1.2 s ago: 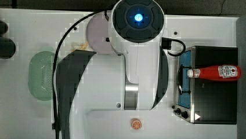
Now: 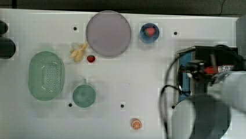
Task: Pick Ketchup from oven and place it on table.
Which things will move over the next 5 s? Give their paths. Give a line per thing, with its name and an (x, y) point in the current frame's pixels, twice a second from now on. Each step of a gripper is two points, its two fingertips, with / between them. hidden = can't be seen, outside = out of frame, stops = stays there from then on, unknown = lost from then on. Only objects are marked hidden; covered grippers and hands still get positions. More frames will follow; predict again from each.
red ketchup bottle: (216, 73) (216, 73) (216, 73) (217, 73) (217, 72) (214, 76) (203, 67) (169, 63) hidden hidden hidden
gripper: (196, 97)/(190, 72) (219, 105)/(218, 82) (235, 86)/(236, 64) (218, 83)/(219, 63) (223, 81)/(225, 65) (220, 84)/(222, 70) (228, 78)/(228, 61) (184, 61)/(177, 41) (122, 72)/(111, 59) (128, 78)/(120, 67) (134, 86)/(127, 75)

